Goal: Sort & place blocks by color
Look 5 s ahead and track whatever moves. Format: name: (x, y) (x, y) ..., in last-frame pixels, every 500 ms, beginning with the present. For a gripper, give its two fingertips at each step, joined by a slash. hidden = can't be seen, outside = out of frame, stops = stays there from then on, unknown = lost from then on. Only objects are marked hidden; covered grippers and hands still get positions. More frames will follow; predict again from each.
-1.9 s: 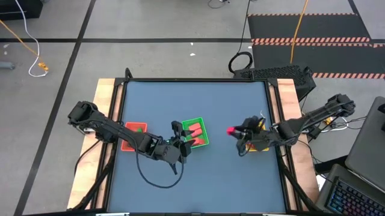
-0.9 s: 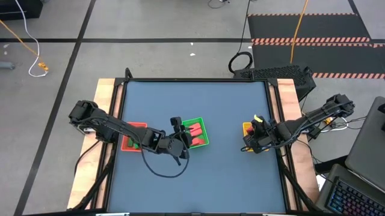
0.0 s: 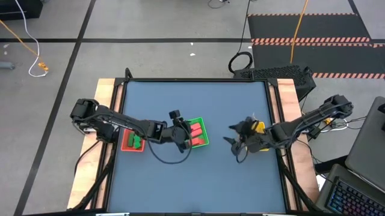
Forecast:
robot's left gripper: (191, 122)/(192, 129) (190, 123)/(192, 130) (178, 118)/(181, 124) (179, 129)/(182, 135) (179, 128)/(182, 134) (180, 128)/(183, 134) (181, 128)/(184, 134) stops
robot's right gripper: (224, 136)/(230, 126) (212, 129)/(217, 122) (209, 120)/(215, 115) (208, 125)/(213, 120) (206, 128)/(210, 123) (202, 130)/(206, 125) (202, 136)/(206, 131) (203, 134)/(207, 129) (203, 136)/(207, 131) stops

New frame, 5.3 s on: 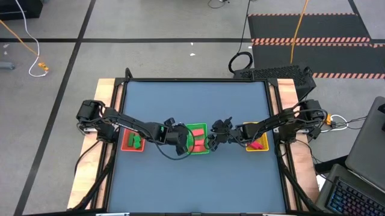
robot's left gripper: (184, 132)/(186, 138) (184, 132)/(186, 138) (184, 132)/(187, 138) (184, 133)/(187, 139) (184, 133)/(186, 139) (184, 134)/(186, 140) (184, 134)/(186, 140) (181, 134)/(183, 140) (176, 133)/(178, 139) (175, 128)/(178, 134) (177, 126)/(178, 128)
robot's right gripper: (205, 136)/(210, 131) (206, 138)/(210, 133) (206, 137)/(210, 132) (206, 137)/(210, 132) (206, 140)/(211, 133) (207, 138)/(212, 132) (207, 140)/(212, 133) (210, 140)/(215, 133) (210, 140)/(215, 133) (212, 133)/(216, 128) (216, 136)/(217, 133)

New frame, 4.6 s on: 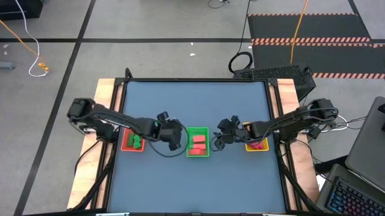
robot's left gripper: (176, 126)/(179, 132) (174, 127)/(174, 128) (161, 128)/(161, 128) (153, 131)/(153, 131) (154, 131)/(154, 131) (155, 131)/(155, 131) (155, 131)/(155, 131) (155, 130)/(154, 131) (155, 129)/(154, 131) (155, 129)/(154, 131) (152, 129)/(151, 131)
robot's right gripper: (213, 133)/(217, 128) (218, 137)/(218, 135) (235, 135)/(235, 135) (242, 144)/(242, 144) (240, 140)/(240, 140) (237, 136)/(237, 136) (236, 136)/(236, 136) (236, 136)/(236, 136) (237, 135)/(237, 135) (240, 134)/(240, 134) (243, 134)/(243, 134)

